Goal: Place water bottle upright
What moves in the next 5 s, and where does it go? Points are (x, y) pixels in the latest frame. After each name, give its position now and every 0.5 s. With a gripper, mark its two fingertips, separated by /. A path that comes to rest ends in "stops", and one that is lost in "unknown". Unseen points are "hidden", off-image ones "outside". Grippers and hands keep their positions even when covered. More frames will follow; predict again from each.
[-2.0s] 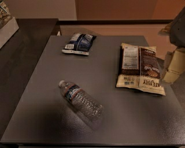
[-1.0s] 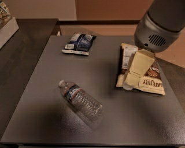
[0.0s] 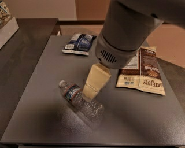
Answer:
robot gripper with yellow fingers: (86, 99)/(115, 47) (82, 100)/(112, 49) (76, 104)/(108, 55) (70, 111)/(106, 63) (63, 118)/(103, 70) (55, 124)/(93, 79) (52, 123)/(91, 82) (53, 119)/(92, 83) (59, 113)/(89, 85) (64, 107)/(86, 87) (68, 102)/(83, 87)

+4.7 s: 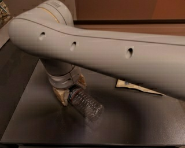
clear plastic water bottle: (82, 101) (81, 97) (77, 92) (72, 84) (68, 77) (67, 71) (69, 63) (73, 62) (75, 64) (74, 70) (72, 75)
robot gripper with yellow fingers: (66, 105)/(85, 88) (67, 101)/(81, 86) (63, 97)/(76, 82) (58, 89)/(68, 75) (55, 81)/(64, 68) (54, 72)/(63, 61) (58, 62)/(64, 52) (63, 60)/(67, 50) (66, 62)/(70, 52) (64, 69)/(69, 57) (62, 76)/(68, 62)

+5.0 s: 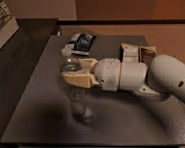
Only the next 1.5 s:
clear plastic water bottle: (72, 75) (70, 78) (69, 81) (70, 82)
robot gripper with yellow fingers: (62, 76)/(68, 62) (60, 80)/(66, 66) (58, 83)/(65, 69) (54, 101)/(76, 61)

